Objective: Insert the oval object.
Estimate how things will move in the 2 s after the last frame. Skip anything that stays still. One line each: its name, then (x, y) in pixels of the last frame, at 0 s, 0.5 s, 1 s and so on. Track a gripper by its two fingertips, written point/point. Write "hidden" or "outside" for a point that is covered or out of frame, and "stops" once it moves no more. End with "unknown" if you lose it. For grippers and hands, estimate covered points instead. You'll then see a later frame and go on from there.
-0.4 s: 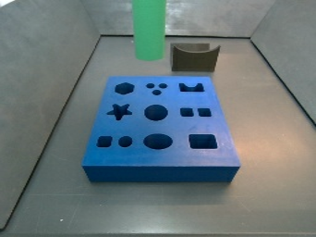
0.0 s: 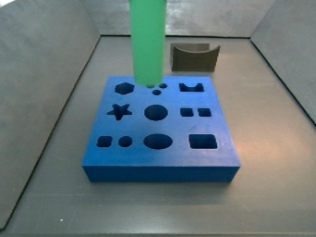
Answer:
green oval peg: (148, 35) (157, 83) (153, 98) (157, 97) (161, 96)
robot gripper: outside (137, 72)/(179, 73) (130, 89)/(176, 90) (135, 86)/(179, 89) (139, 84)/(183, 89)

